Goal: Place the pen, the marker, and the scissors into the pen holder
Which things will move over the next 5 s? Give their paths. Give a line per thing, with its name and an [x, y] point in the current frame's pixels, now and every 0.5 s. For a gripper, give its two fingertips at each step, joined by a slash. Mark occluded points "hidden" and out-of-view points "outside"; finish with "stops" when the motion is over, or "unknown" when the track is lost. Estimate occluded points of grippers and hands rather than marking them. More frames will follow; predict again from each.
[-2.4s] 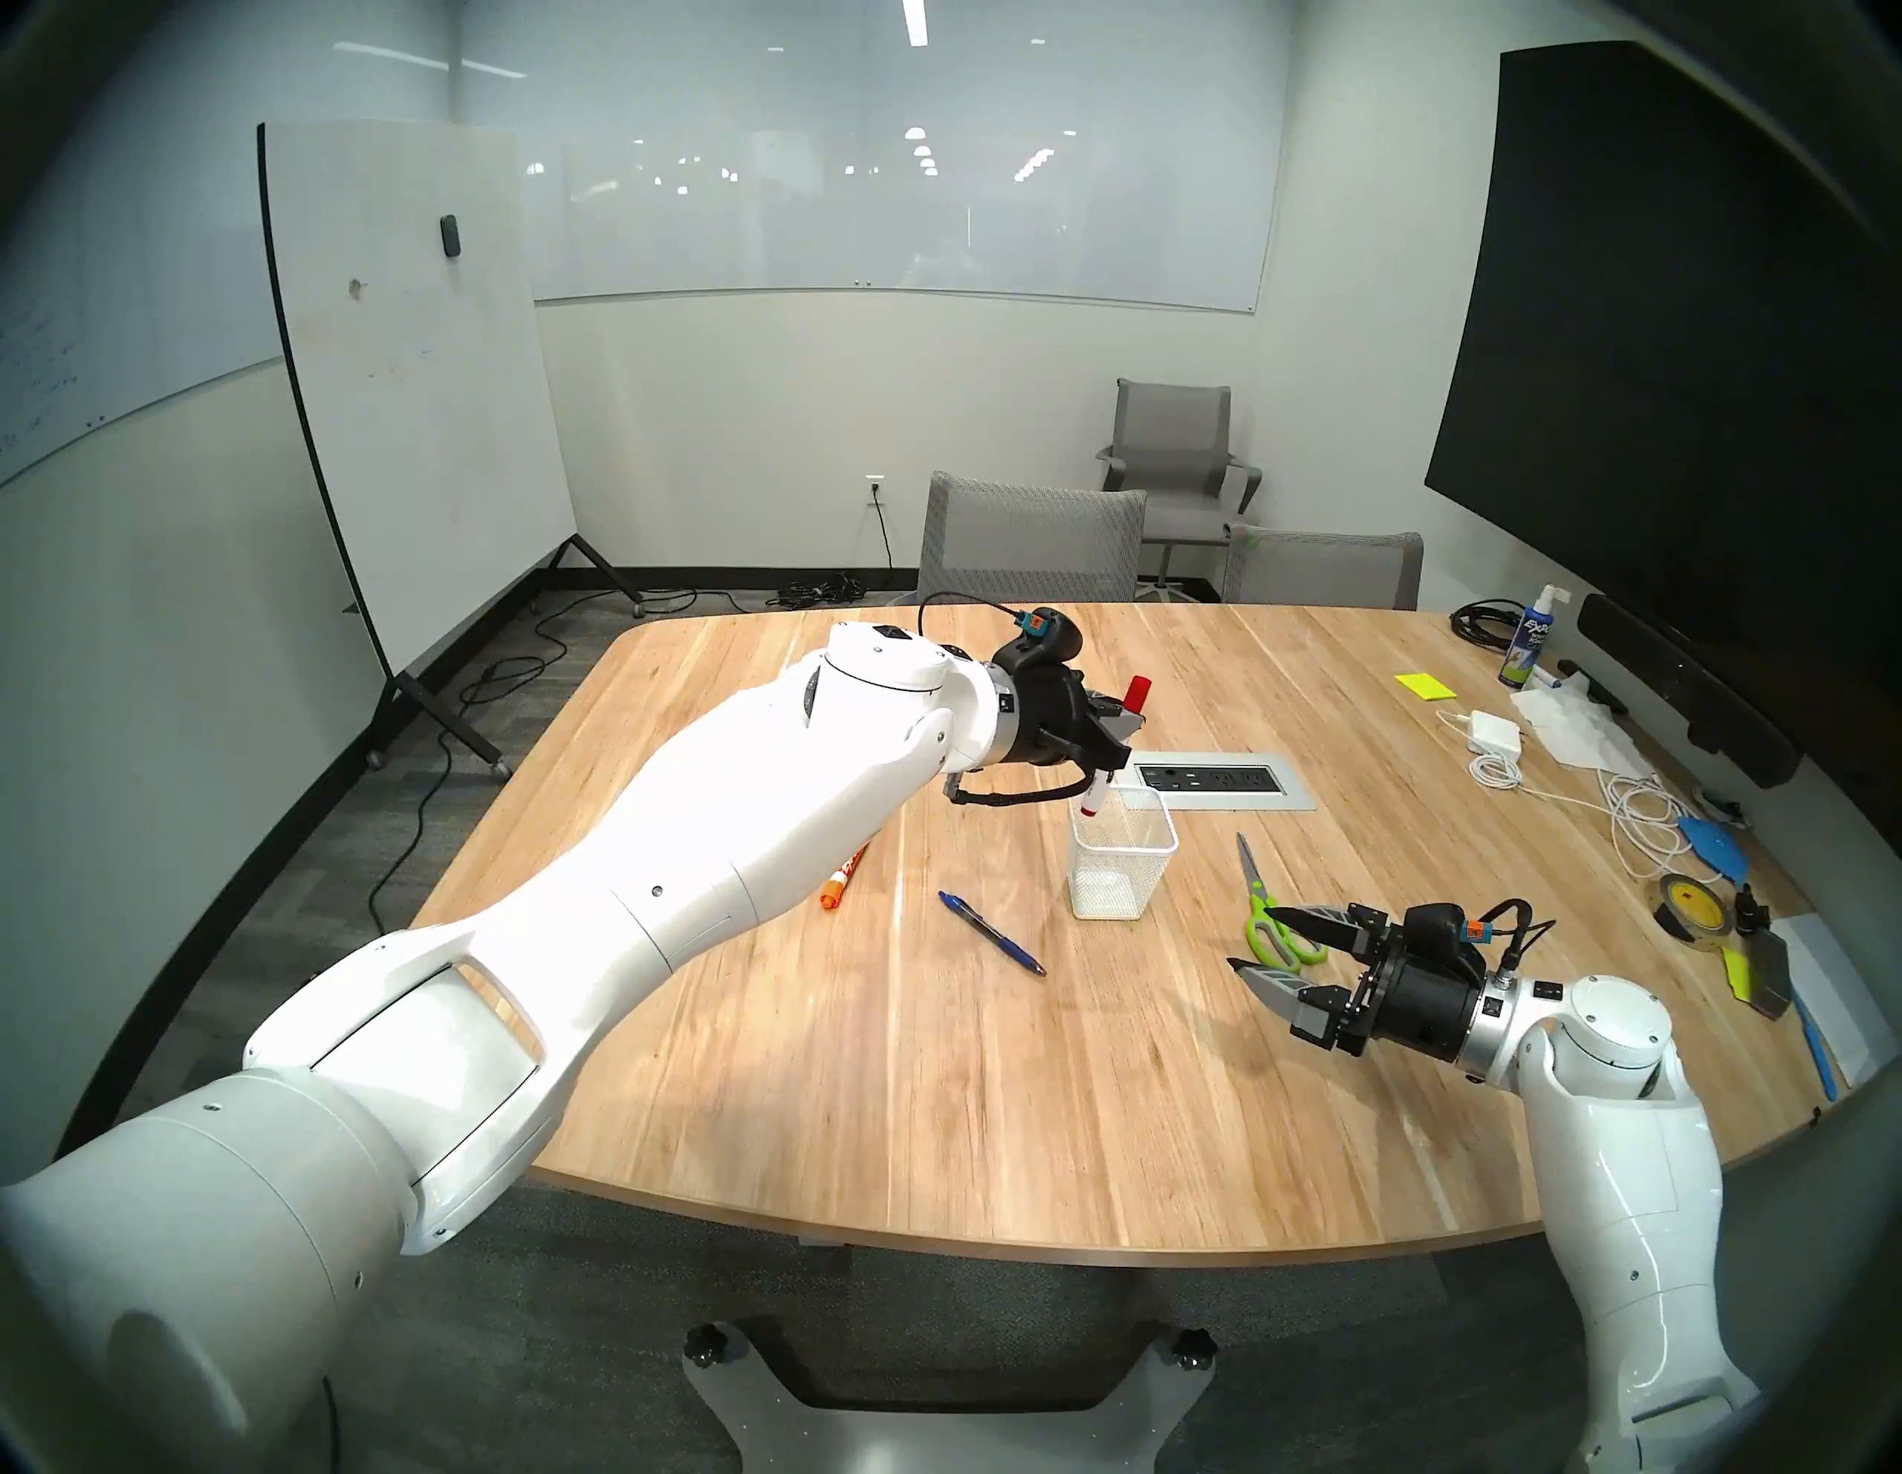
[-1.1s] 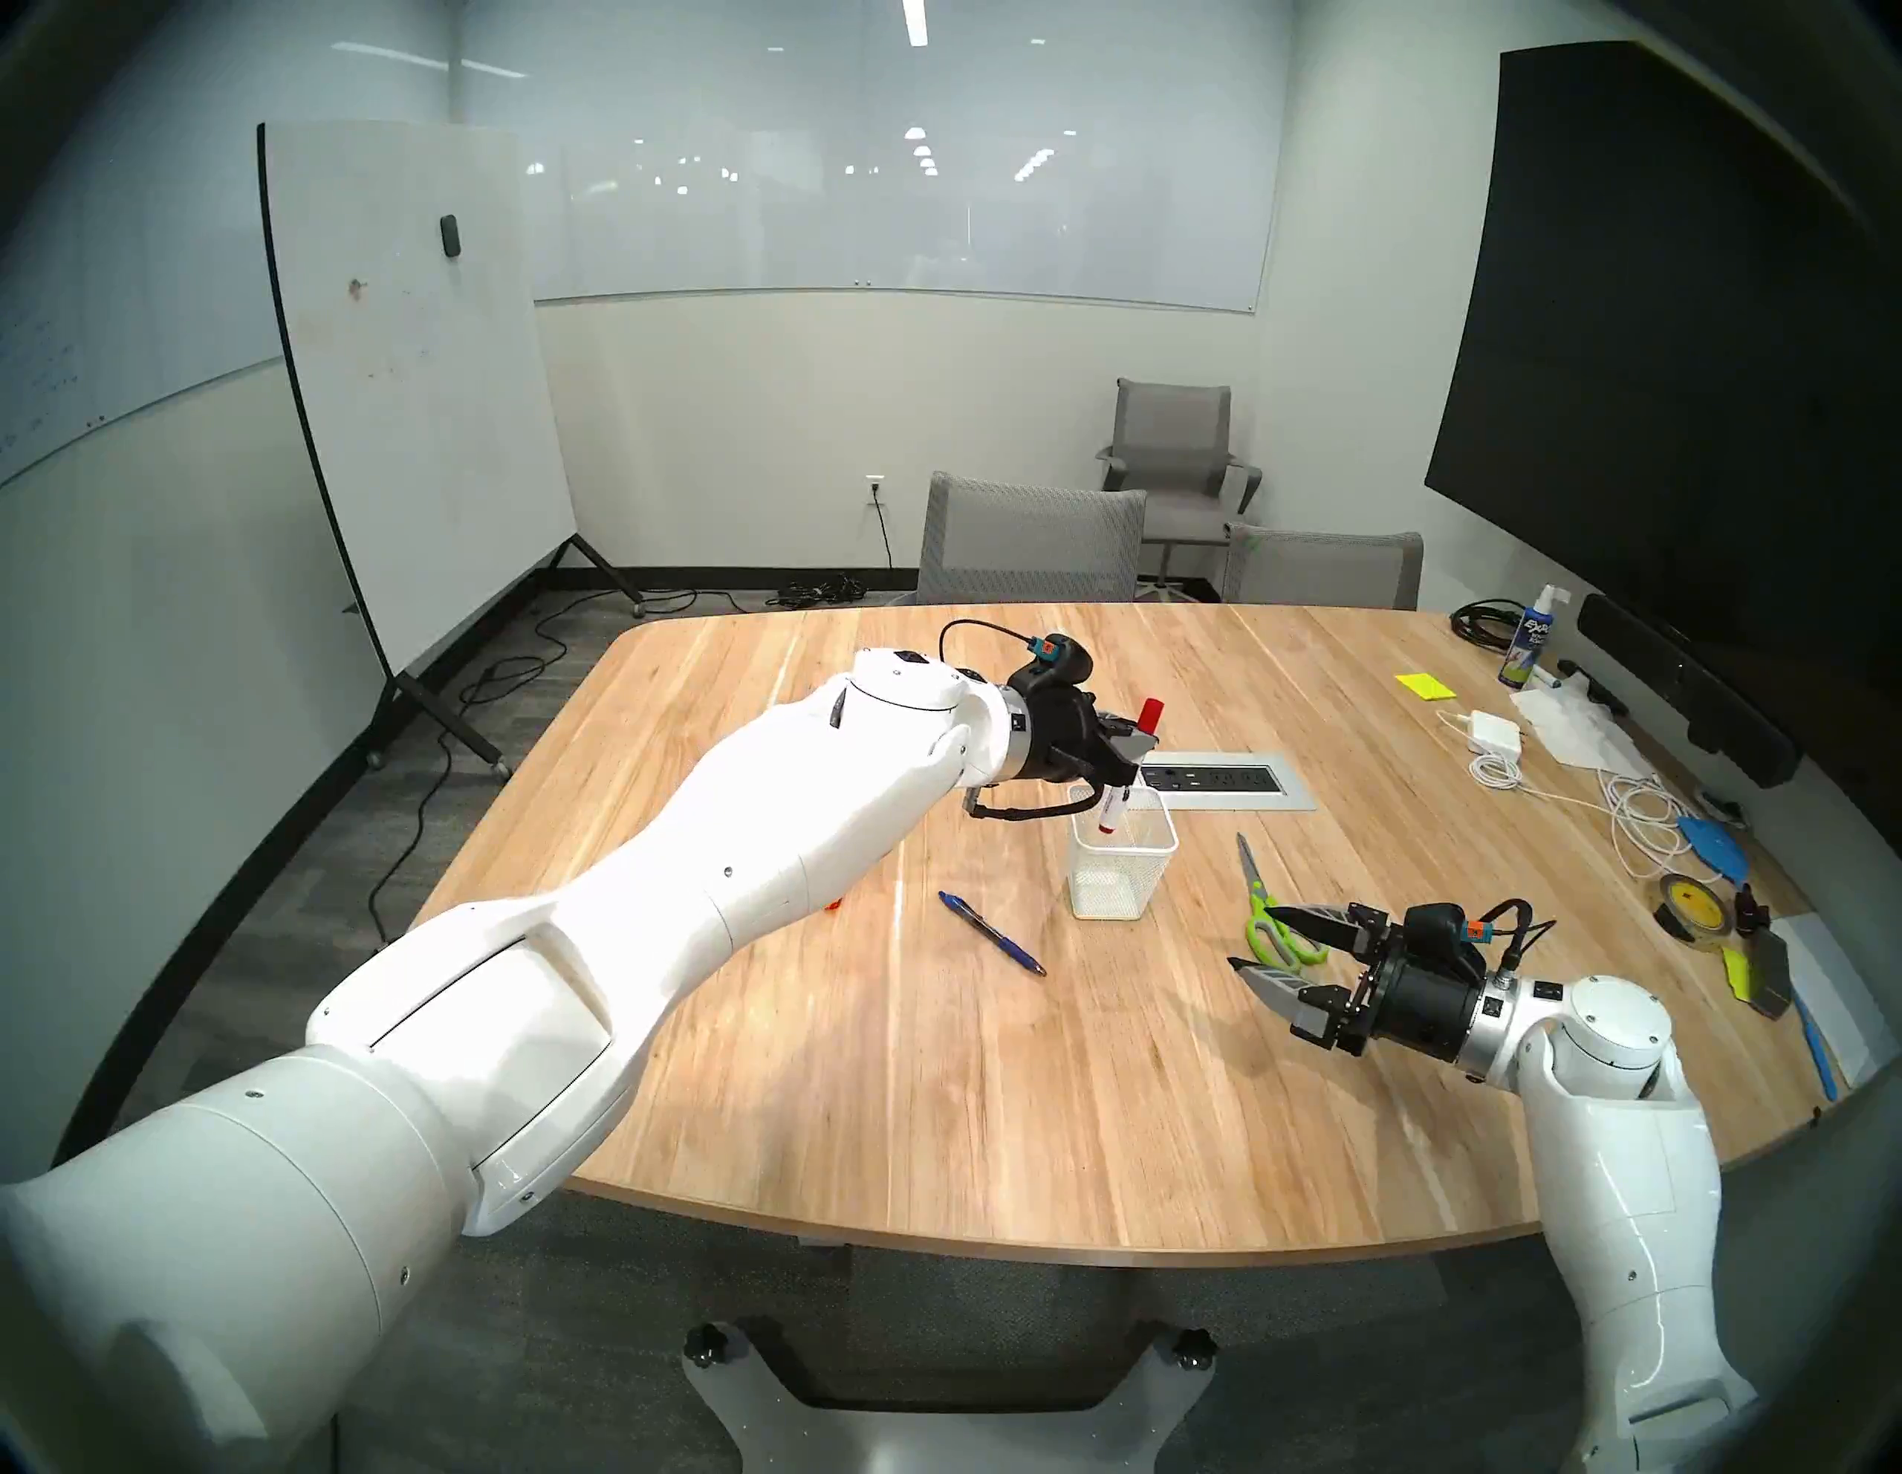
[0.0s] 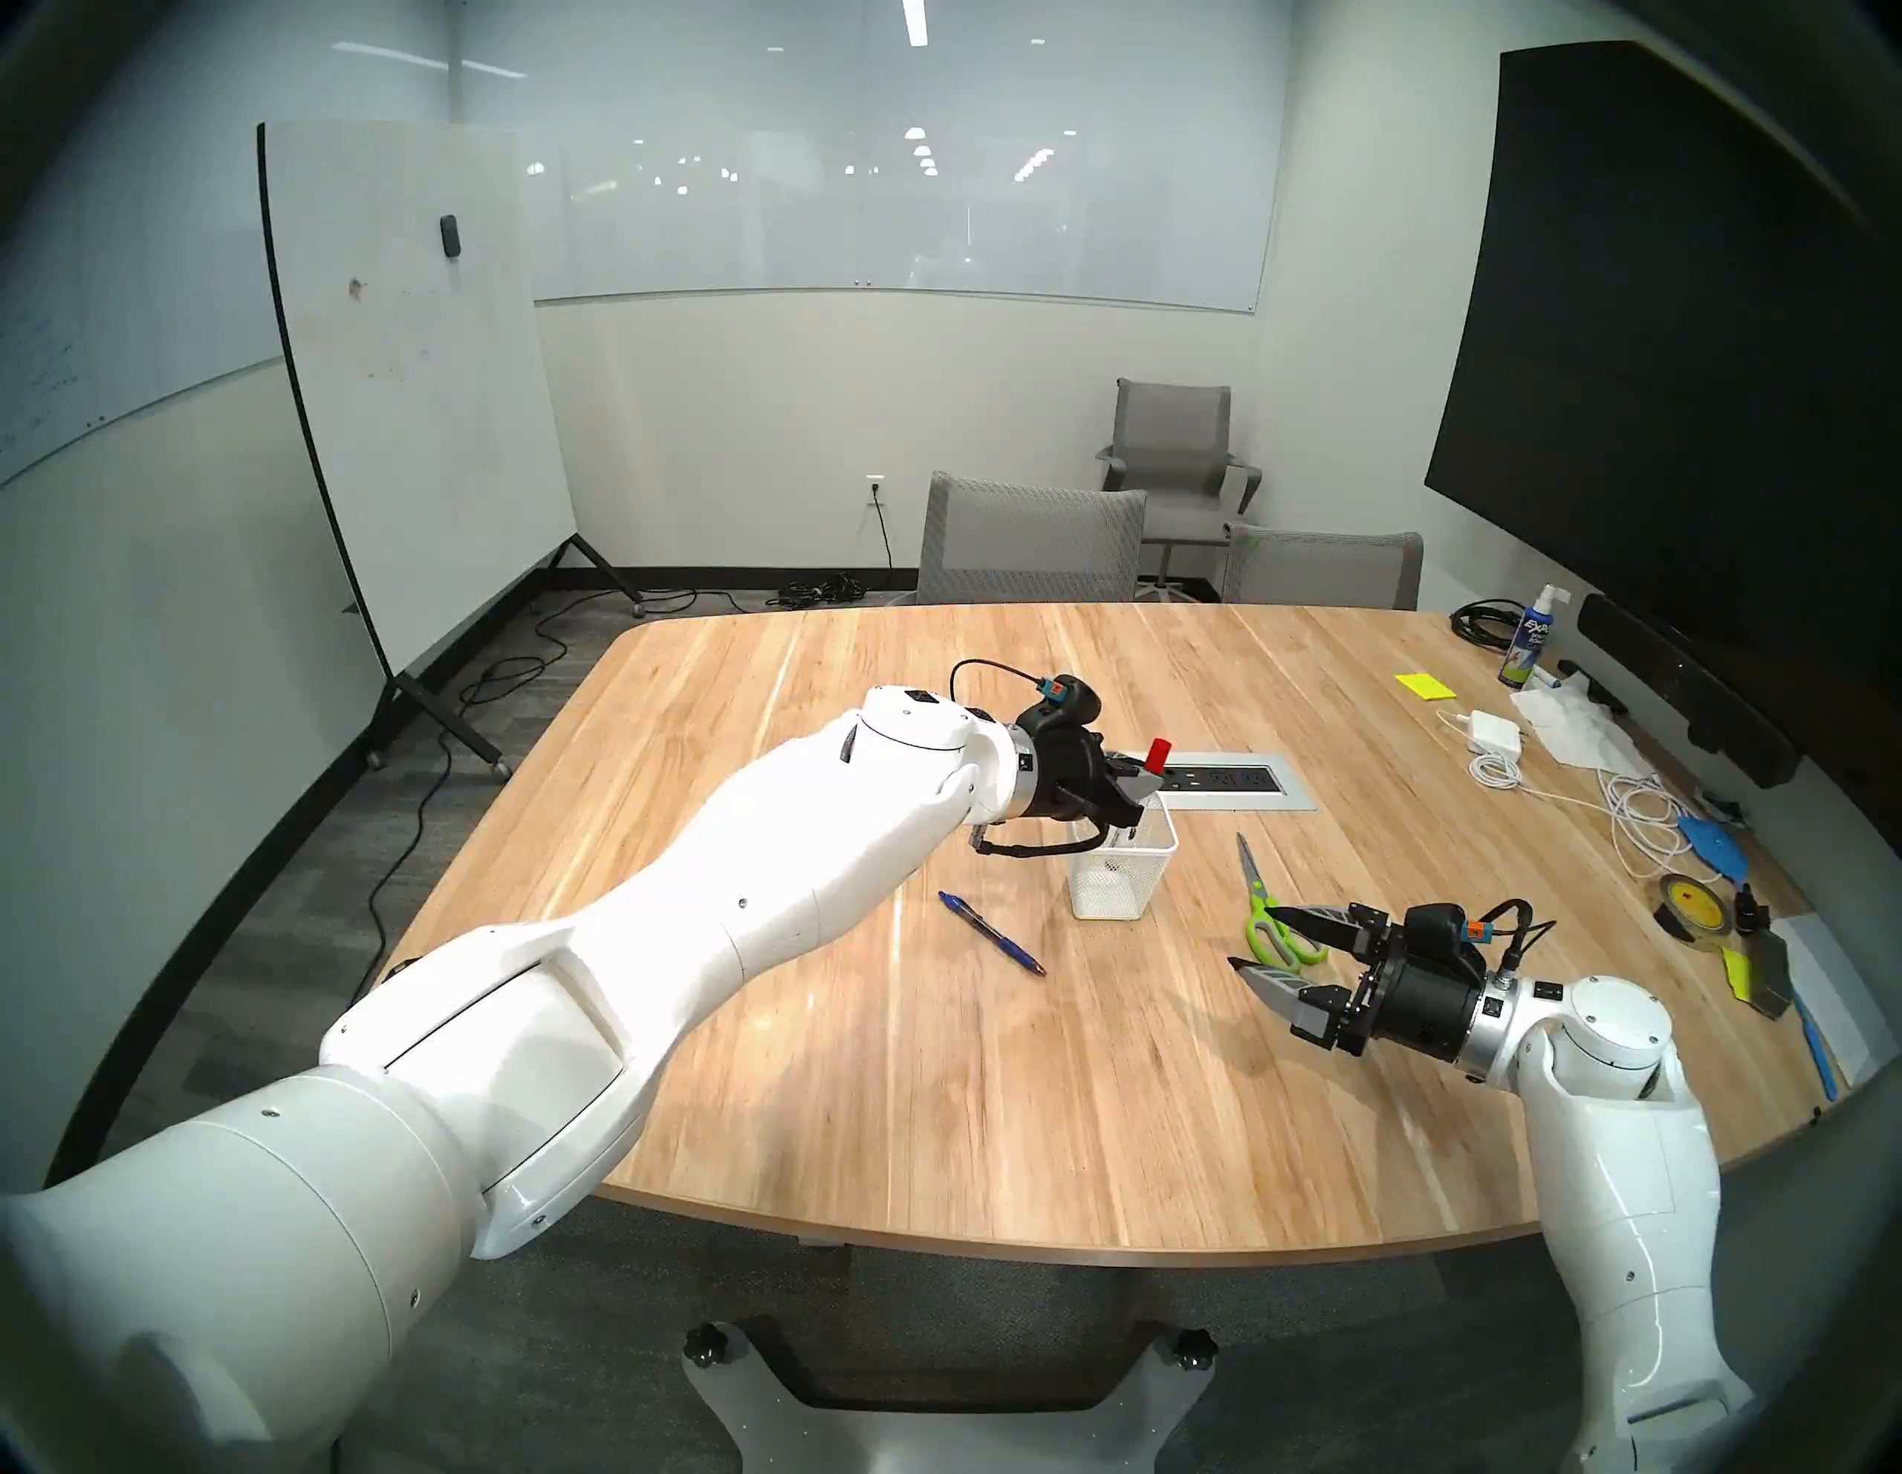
white marker with red cap: [1135, 805] [1117, 817] [1110, 824] [1120, 826] [1122, 830] [1119, 840] stops
robot's left gripper: [1152, 768]/[1163, 775] [1127, 781]/[1138, 788] [1125, 789]/[1135, 795] [1139, 789]/[1149, 796] [1141, 786]/[1159, 797] [1141, 785]/[1163, 799] [1138, 780]/[1161, 795] [1133, 771]/[1156, 786] [1139, 768]/[1163, 783] [1114, 791]/[1139, 808] [1075, 809]/[1102, 828]

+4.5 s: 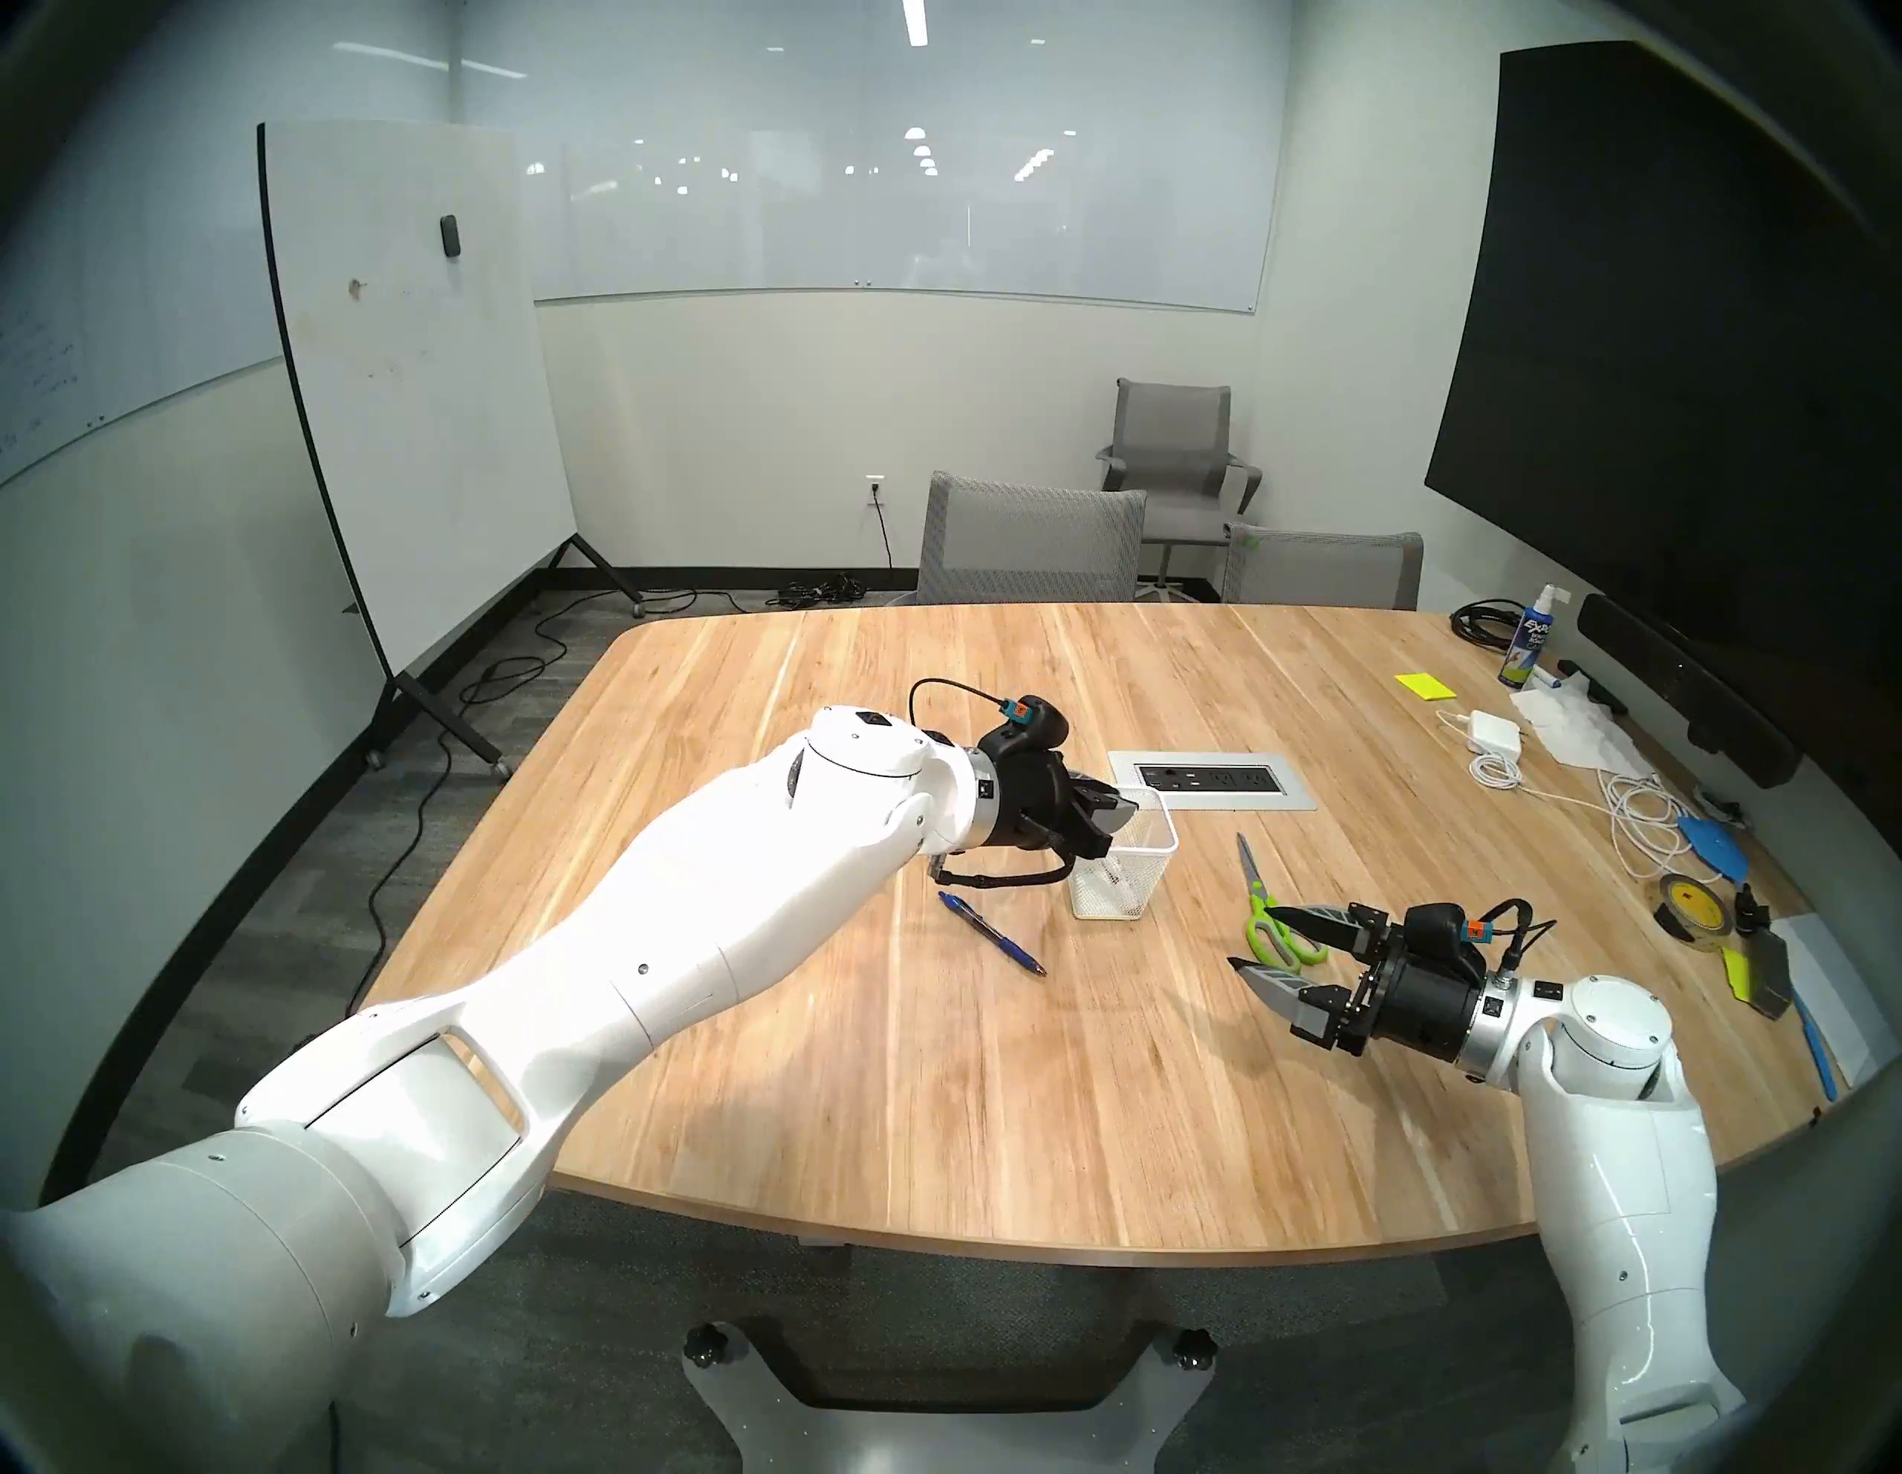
robot's left gripper: [1114, 791]/[1139, 808] [1075, 809]/[1102, 828] [1029, 825]/[1056, 845] [930, 833]/[962, 852] [840, 855]/[908, 889] [800, 856]/[865, 884] [804, 871]/[866, 898] [803, 883]/[863, 909] [811, 861]/[870, 888] stops

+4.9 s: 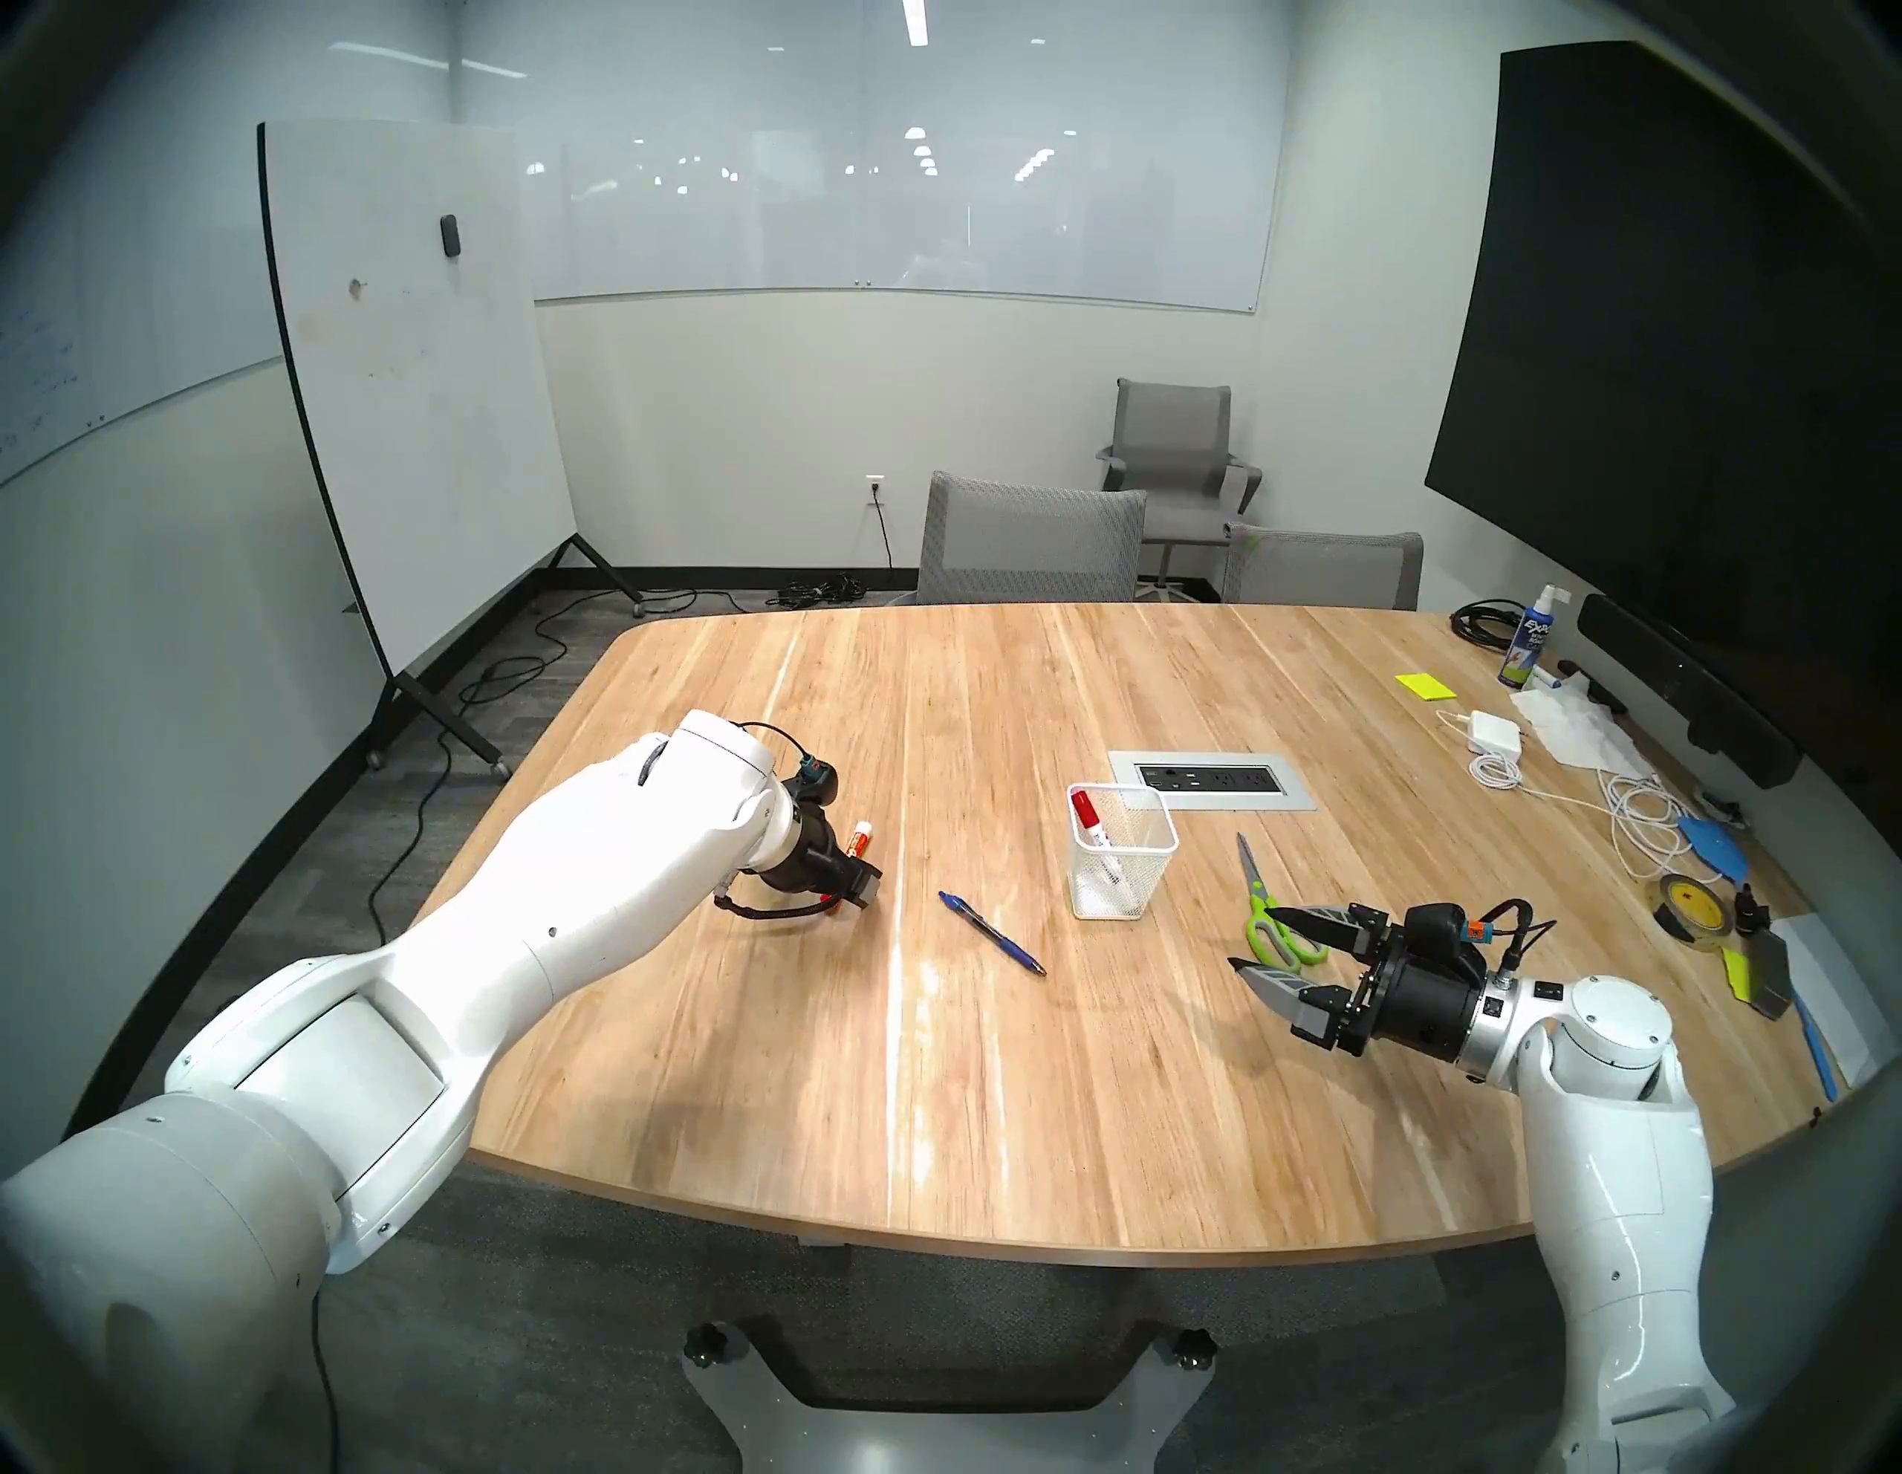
orange marker: [847, 865] [851, 863] [851, 861] [848, 859] [849, 860] [852, 862] [873, 852] [906, 836] [944, 819] [1001, 799] [1057, 780]
robot's left gripper: [816, 860]/[874, 887] [838, 859]/[869, 874] [845, 860]/[866, 871] [834, 852]/[881, 875] [832, 839]/[883, 864] [843, 831]/[893, 857] [883, 843]/[894, 849] [940, 835]/[951, 842] [978, 796]/[988, 804] [1048, 779]/[1058, 787] [1123, 734]/[1132, 744]

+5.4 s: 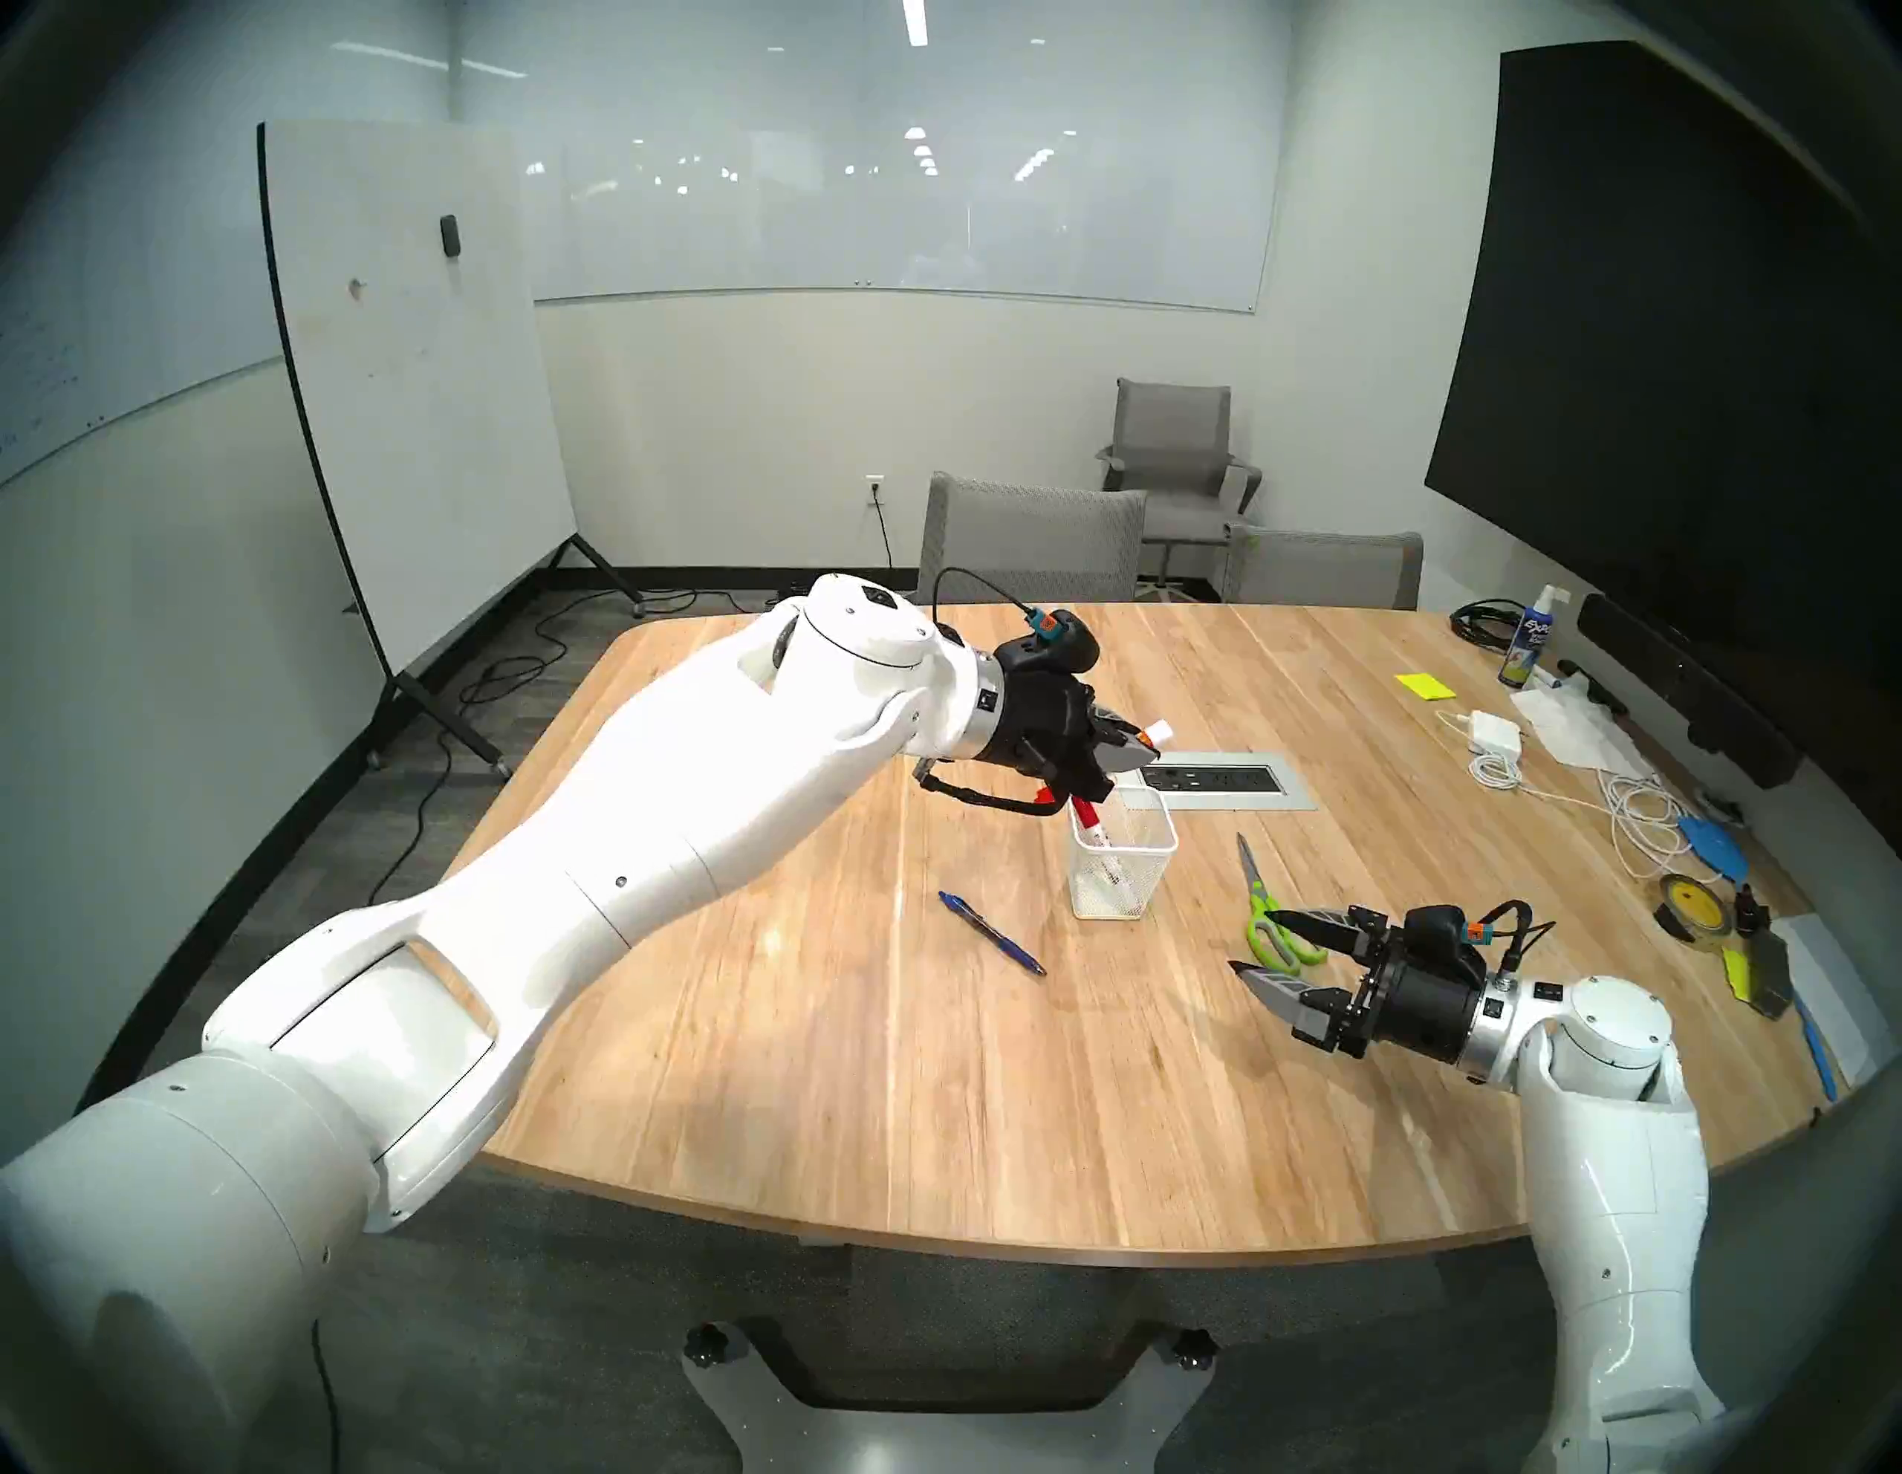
orange marker: [1103, 764] [1097, 781] [1091, 798] [1064, 827] [1022, 852] [1028, 843] [1057, 833] [1084, 830] [1119, 839] [1148, 850] [1165, 850]
robot's left gripper: [1150, 740]/[1160, 752] [1162, 749]/[1174, 762] [1148, 758]/[1161, 770] [1123, 795]/[1138, 808] [1047, 822]/[1059, 834] [1074, 803]/[1086, 816] [1112, 790]/[1124, 803] [1137, 780]/[1151, 792] [1177, 797]/[1192, 810] [1204, 817]/[1218, 830] [1221, 814]/[1235, 827]
robot's right gripper: [1268, 918]/[1234, 965] [1268, 917]/[1234, 964] [1267, 916]/[1234, 963] [1256, 918]/[1225, 967] [1254, 921]/[1229, 972] [1251, 922]/[1231, 973] [1210, 919]/[1196, 970] [1183, 903]/[1170, 954] [1168, 893]/[1156, 941] [1160, 880]/[1149, 923] [1153, 871]/[1143, 914]

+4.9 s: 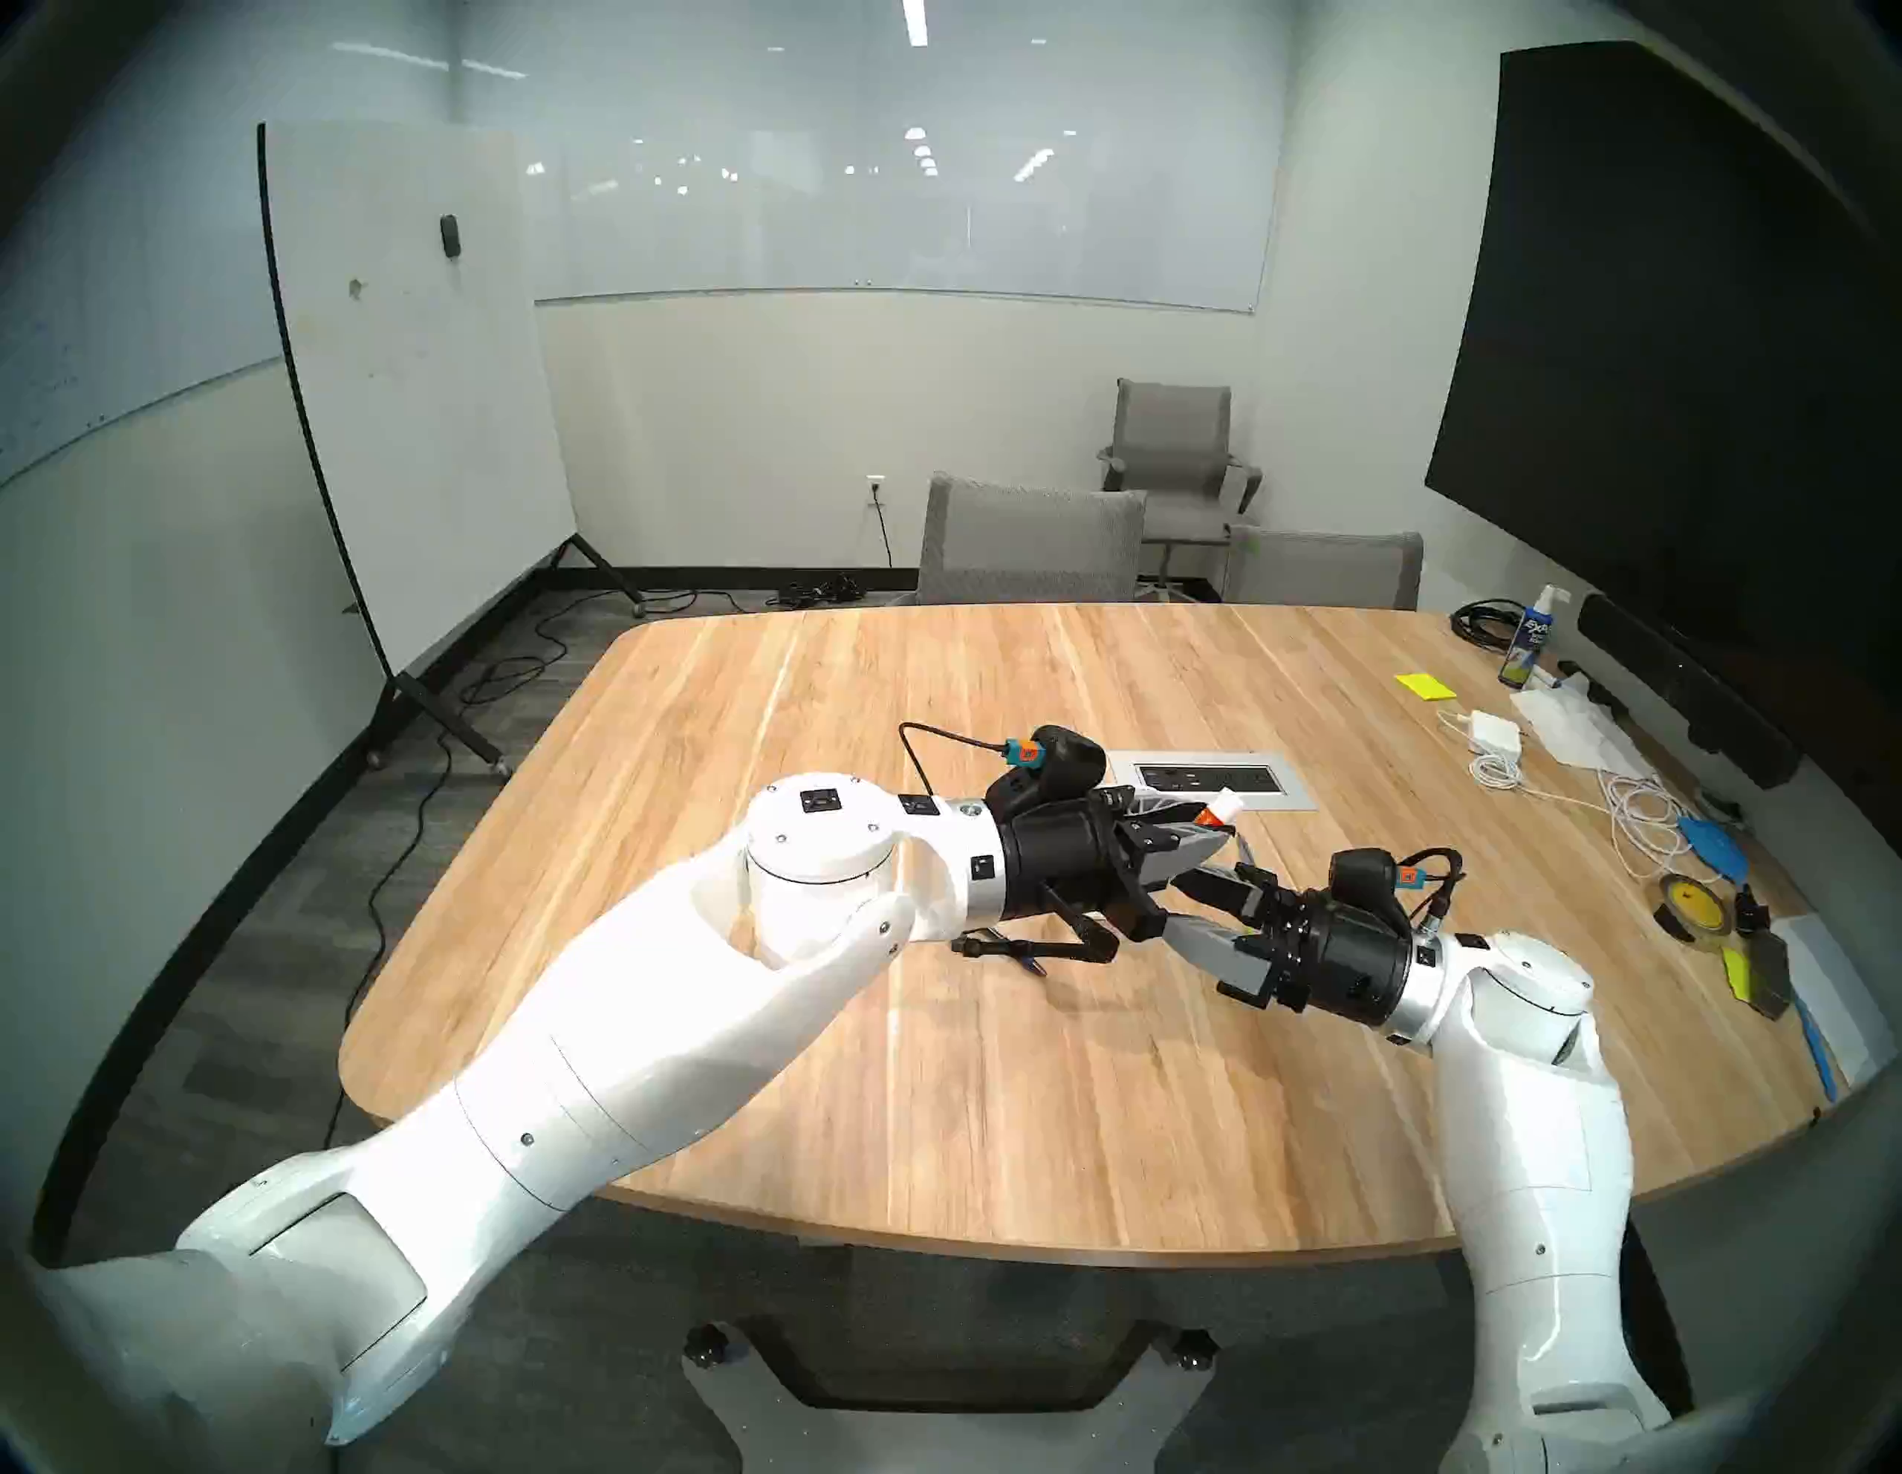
orange marker: [1162, 850] [1177, 850] [1189, 853] [1189, 856] [1189, 859] [1190, 862] [1187, 866] [1158, 868] [1120, 858] [1082, 835] [1097, 805]
robot's left gripper: [1219, 814]/[1233, 827] [1230, 816]/[1244, 829] [1236, 818]/[1250, 831] [1236, 816]/[1249, 828] [1210, 816]/[1222, 828] [1207, 819]/[1220, 831] [1209, 823]/[1222, 835] [1168, 825]/[1181, 837] [1136, 819]/[1148, 830] [1097, 793]/[1109, 803] [1114, 760]/[1126, 770]
robot's right gripper: [1154, 872]/[1144, 915] [1150, 868]/[1142, 913] [1147, 884]/[1145, 900] [1152, 886]/[1150, 897] [1162, 890]/[1160, 901] [1169, 889]/[1167, 900] [1172, 878]/[1167, 921] [1184, 880]/[1180, 929] [1207, 894]/[1202, 943] [1218, 894]/[1209, 954] [1222, 895]/[1201, 959]

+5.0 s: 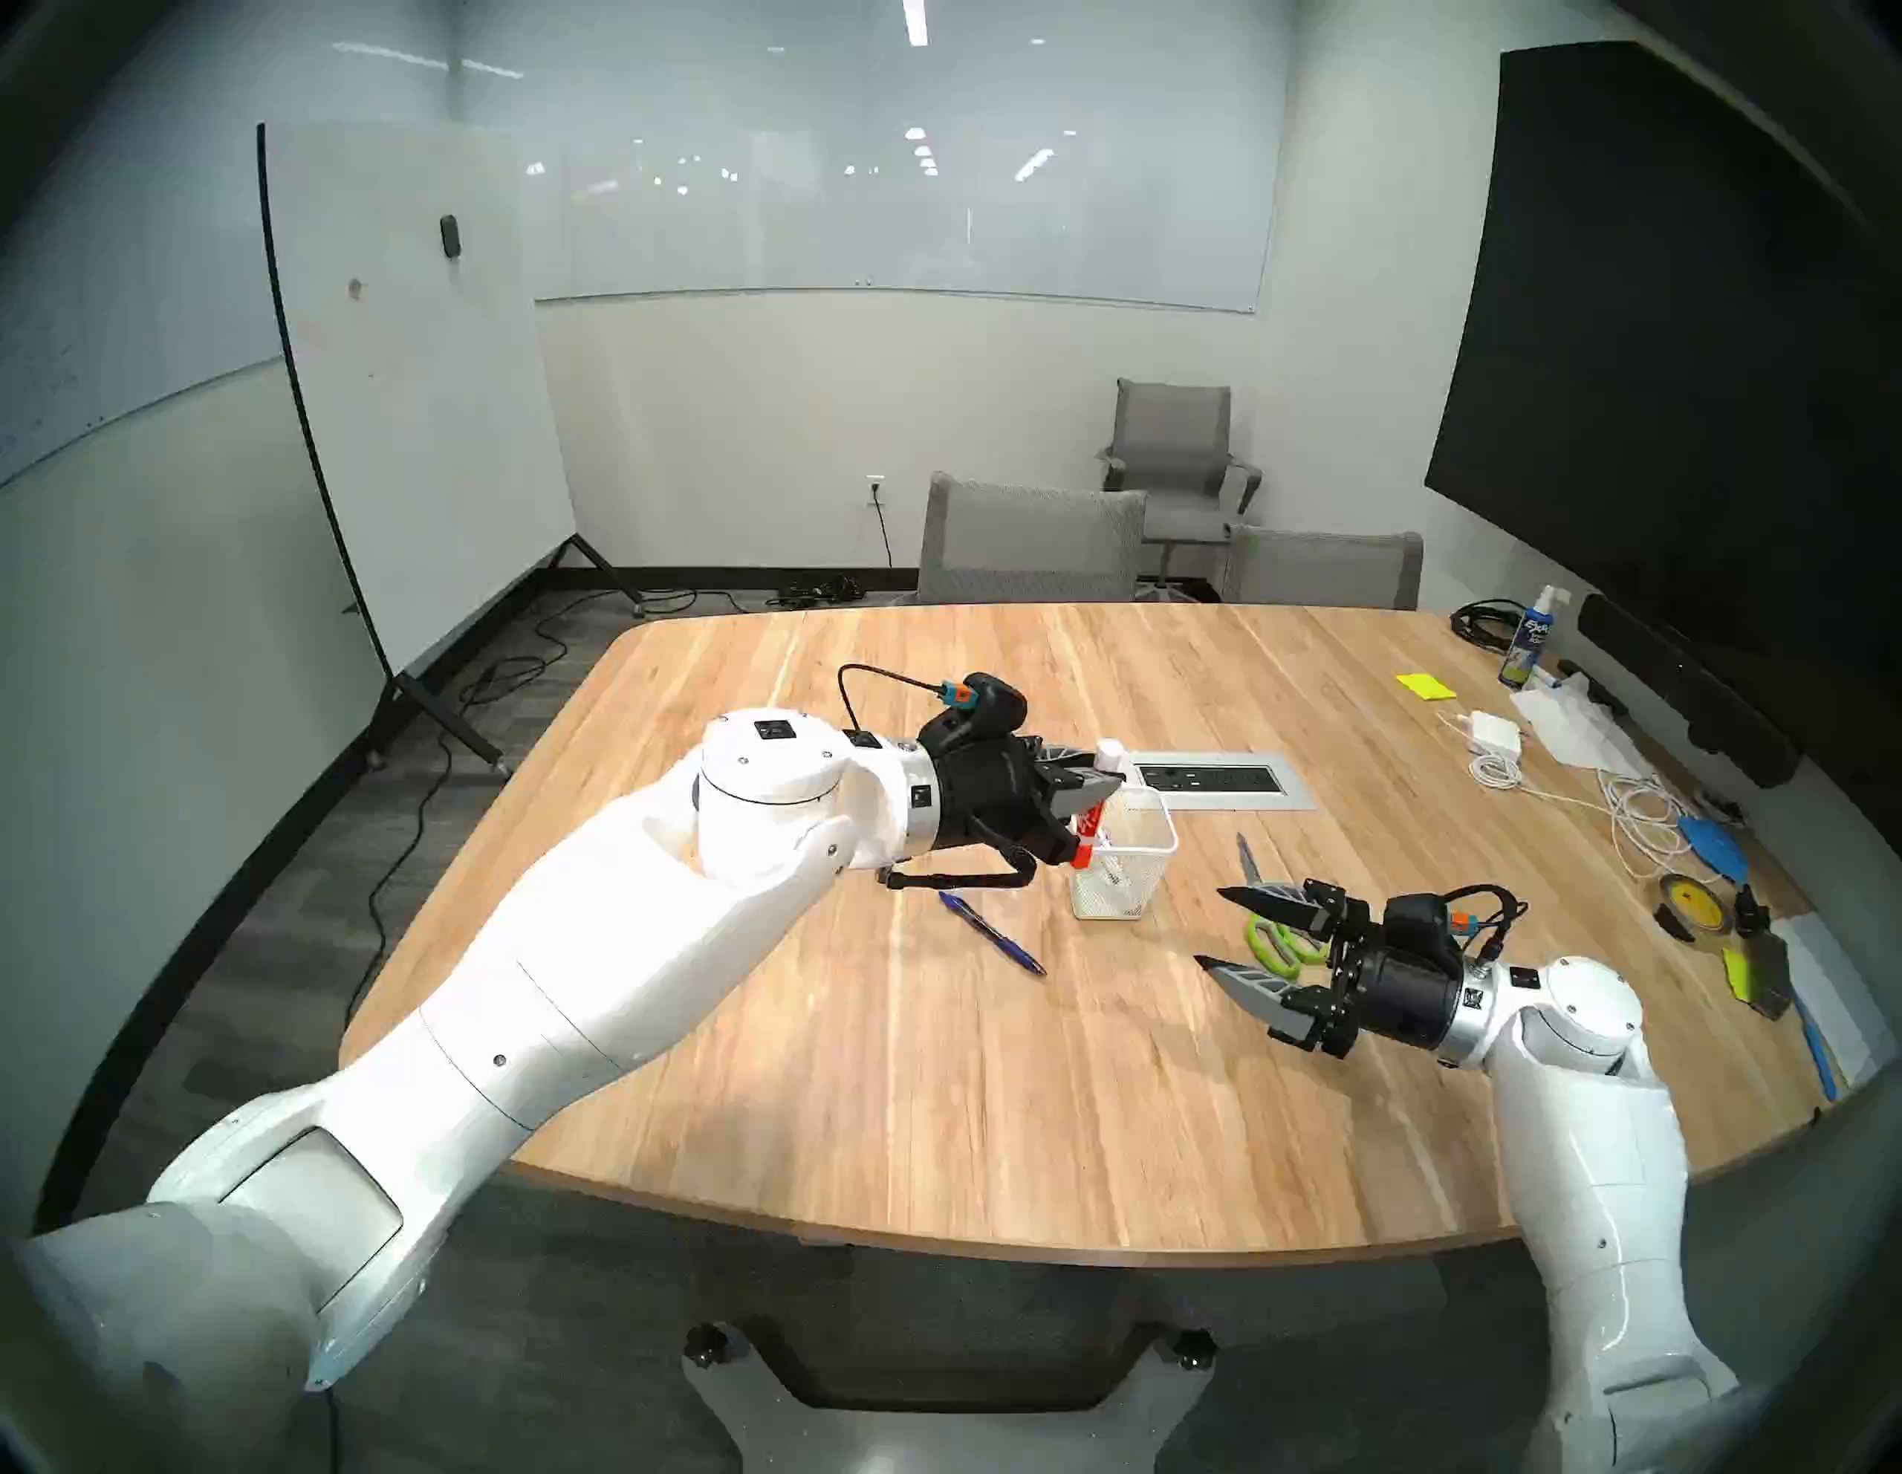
orange marker: [1097, 805] [1085, 791] [1086, 777] [1088, 764] [1103, 755] [1114, 763] [1120, 775] [1103, 803] [1091, 818] stops
robot's left gripper: [1114, 760]/[1126, 770] [1099, 747]/[1111, 756] [1090, 733]/[1101, 742] [1106, 722]/[1117, 730] [1119, 715]/[1130, 722] [1132, 719]/[1142, 725] [1139, 734]/[1149, 741] [1116, 769]/[1126, 776] [1103, 778]/[1112, 784] [1107, 785]/[1116, 791] [1116, 791]/[1125, 797]

